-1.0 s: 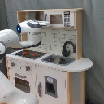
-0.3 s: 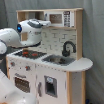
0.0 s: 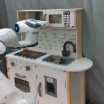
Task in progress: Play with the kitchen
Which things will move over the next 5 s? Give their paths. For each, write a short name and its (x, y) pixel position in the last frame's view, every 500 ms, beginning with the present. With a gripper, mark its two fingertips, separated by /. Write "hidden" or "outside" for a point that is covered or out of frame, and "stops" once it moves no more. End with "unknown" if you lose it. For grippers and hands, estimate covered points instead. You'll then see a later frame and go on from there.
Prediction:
robot gripper: (42, 22)/(46, 23) (42, 23)/(46, 23) (43, 23)/(47, 23) (42, 23)/(46, 23) (42, 23)/(46, 24) (41, 23)/(46, 24) (41, 24)/(46, 24) (40, 24)/(45, 25) (33, 27)/(38, 28) (25, 32)/(30, 32) (18, 37)/(23, 38)

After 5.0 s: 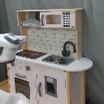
robot gripper: (18, 37)/(23, 38) (10, 43)/(15, 44) (6, 49)/(10, 50) (3, 55)/(7, 55) (0, 60)/(3, 61) outside outside outside outside (0, 85)/(2, 85) (0, 88)/(2, 89)

